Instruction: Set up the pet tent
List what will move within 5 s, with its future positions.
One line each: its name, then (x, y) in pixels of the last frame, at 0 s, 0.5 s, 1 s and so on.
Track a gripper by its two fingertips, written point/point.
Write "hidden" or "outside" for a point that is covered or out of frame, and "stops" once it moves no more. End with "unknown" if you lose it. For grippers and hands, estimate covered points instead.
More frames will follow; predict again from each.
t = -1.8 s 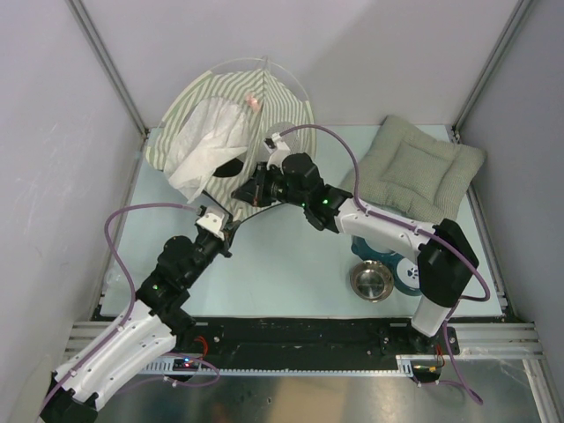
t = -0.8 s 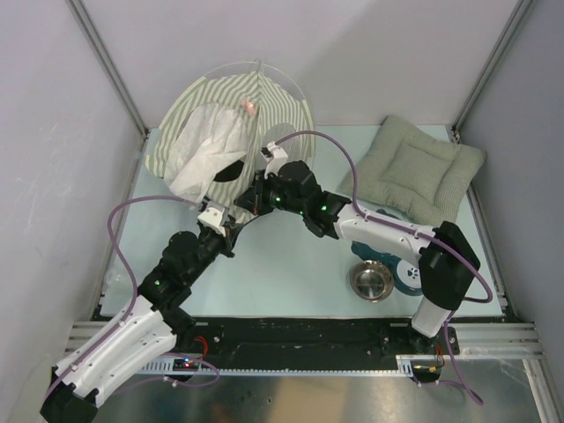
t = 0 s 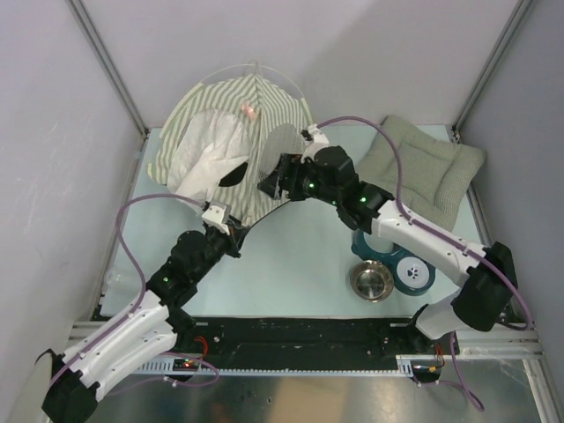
green and white striped pet tent: (232, 148) (234, 170) (234, 172) (235, 173) (240, 169) (251, 172) (262, 182) stops
robot's left gripper: (248, 227)/(248, 227) (252, 242)/(267, 247) (220, 219)/(249, 224) (153, 179)/(188, 169) (149, 187)/(183, 175) (152, 189)/(185, 179) (185, 193)/(215, 194) (194, 189)/(213, 190) (198, 194)/(207, 194) (177, 190)/(208, 189) (172, 186)/(203, 182)
robot's right gripper: (258, 186)/(278, 185) (289, 192)/(312, 191) (286, 200)/(309, 194) (249, 231)/(270, 216) (268, 210)/(283, 203) (296, 214)/(297, 214) (304, 221)/(319, 209) (329, 189)/(356, 179) (366, 160)/(393, 169) (373, 139)/(397, 148) (380, 155)/(403, 166)

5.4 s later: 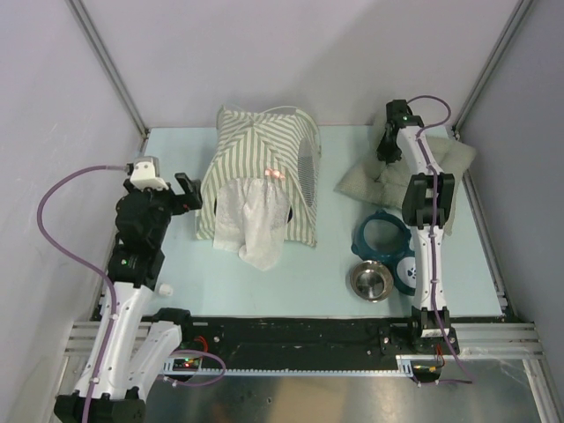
green and white striped pet tent: (262, 182) (262, 182) (262, 182) (262, 182) (261, 169) (249, 169) (235, 175) (234, 176) (233, 176) (223, 174) (219, 173)
green checked cushion: (408, 172) (390, 152) (367, 139) (365, 187) (332, 247) (307, 253) (290, 245) (286, 244) (285, 243) (274, 227) (270, 229)
robot's left gripper: (164, 183)/(197, 180) (162, 184)/(195, 180) (172, 186)/(200, 183) (196, 198)/(213, 195) (205, 196)/(207, 196) (203, 200)/(203, 200) (202, 208)/(202, 208) (202, 212)/(202, 212) stops
robot's right gripper: (382, 163)/(384, 164) (373, 149)/(373, 149) (373, 96)/(373, 96) (372, 171)/(372, 171) (344, 243)/(344, 243) (299, 246)/(299, 246) (286, 233)/(286, 233) (274, 217)/(274, 217) (286, 246)/(286, 246) (271, 231)/(271, 231) (253, 243)/(275, 225)

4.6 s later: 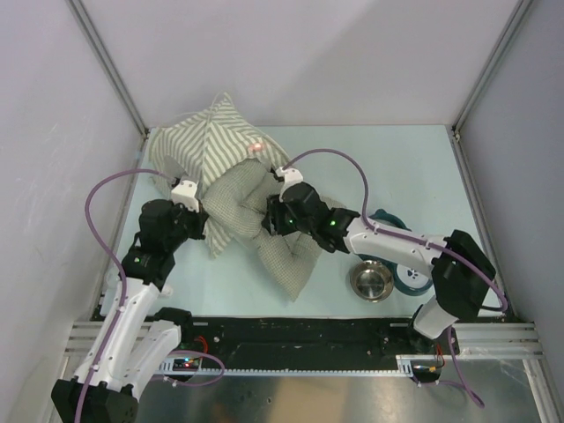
green and white striped pet tent: (219, 173) (219, 173) (219, 173) (217, 172) (209, 171) (204, 170) stops
robot's right gripper: (264, 223)/(274, 219) (257, 246)/(277, 225) (237, 254)/(251, 225) (244, 211)/(246, 209) (234, 204)/(234, 204) (227, 213)/(242, 205) (228, 219)/(249, 199) (220, 195)/(223, 193) (231, 193)/(231, 193) (213, 197)/(228, 193) (237, 246)/(256, 225)

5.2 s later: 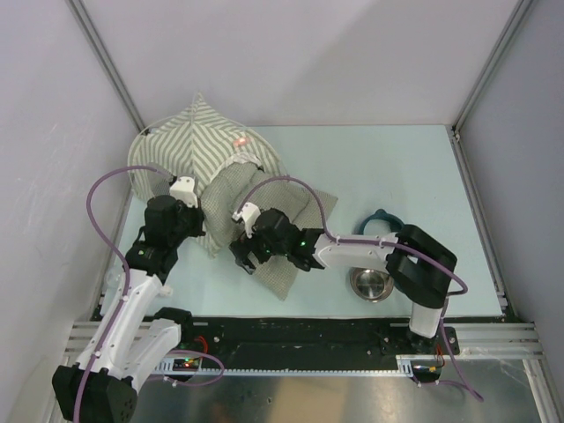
green and white striped pet tent: (204, 169) (204, 168) (191, 171) (175, 182) stops
green checked cushion: (264, 220) (262, 214) (261, 198) (253, 197) (253, 200) stops
robot's right gripper: (238, 260)/(256, 238) (232, 230)/(255, 211) (248, 190)/(248, 190) (222, 220)/(236, 209) (234, 188)/(253, 176) (210, 201)/(215, 197) (203, 192)/(204, 191) (227, 187)/(245, 188) (242, 183)/(261, 180) (201, 186)/(203, 186) (203, 184)/(204, 184)

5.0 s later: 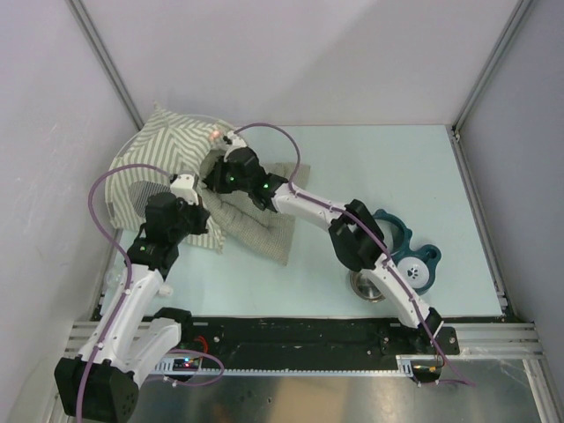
green and white striped pet tent: (175, 181) (176, 179) (177, 178) (178, 177) (177, 177) (171, 179) (166, 181) (163, 187) stops
green checked cushion: (254, 204) (259, 203) (258, 203) (258, 203) (253, 200) (245, 192) (237, 183) (237, 178) (238, 176) (235, 175) (230, 174)
robot's left gripper: (208, 212)/(208, 212) (210, 212)/(210, 212) (210, 209)/(210, 209) (212, 209)/(212, 209) (214, 208)/(214, 208) stops
robot's right gripper: (204, 184)/(205, 184) (213, 191)/(228, 196) (232, 179)/(246, 186) (272, 182)/(295, 185) (257, 195)/(261, 195) (254, 191)/(254, 191) (228, 170)/(228, 170) (216, 177)/(222, 178) (242, 181)/(263, 184) (259, 205)/(284, 206) (253, 210)/(253, 210)

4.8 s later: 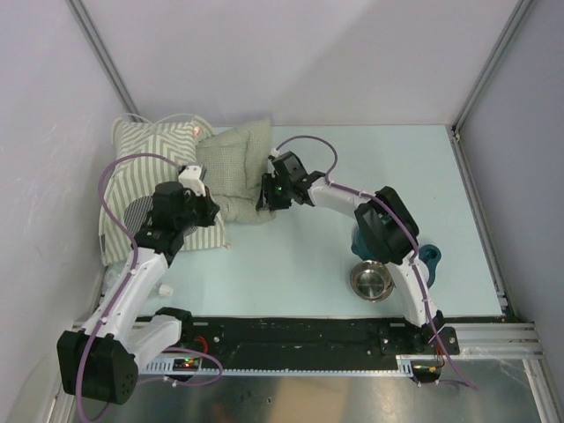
green and white striped pet tent: (161, 190) (161, 190) (161, 190) (161, 190) (161, 190) (161, 190) (161, 190) (161, 190) (161, 190) (165, 188) (177, 181)
green checked cushion: (232, 174) (227, 172) (222, 165) (224, 171) (226, 177) (223, 177) (219, 176) (216, 179) (214, 182) (219, 181) (232, 183)
robot's left gripper: (218, 207)/(218, 207) (218, 206)/(218, 206) (218, 207)/(218, 207) (217, 208)/(217, 208) (218, 208)/(218, 208) (218, 208)/(218, 208) (219, 208)/(219, 208) (218, 208)/(218, 208) (219, 209)/(219, 209) (220, 207)/(220, 207) (234, 206)/(234, 206)
robot's right gripper: (257, 209)/(266, 209) (234, 200)/(234, 200) (217, 180)/(217, 180) (225, 210)/(239, 219) (256, 178)/(277, 187) (247, 176)/(264, 185) (234, 171)/(234, 171) (198, 171)/(198, 171) (211, 183)/(217, 188) (255, 160)/(269, 170) (270, 178)/(289, 184)

